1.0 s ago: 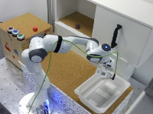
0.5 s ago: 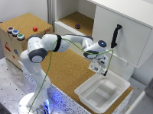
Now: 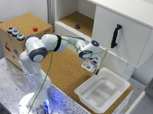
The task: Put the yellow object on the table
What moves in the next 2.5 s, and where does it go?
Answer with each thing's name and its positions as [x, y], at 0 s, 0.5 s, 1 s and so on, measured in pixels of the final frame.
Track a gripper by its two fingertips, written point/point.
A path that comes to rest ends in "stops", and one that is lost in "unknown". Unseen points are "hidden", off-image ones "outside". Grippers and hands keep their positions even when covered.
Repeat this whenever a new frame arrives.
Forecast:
small yellow block: [87, 69] [82, 68] [81, 70] stops
gripper: [89, 68]/[86, 66] [84, 67]/[82, 65] [85, 67]/[81, 64] [86, 66]/[79, 63] [88, 65]/[81, 62] [91, 69]/[83, 66]

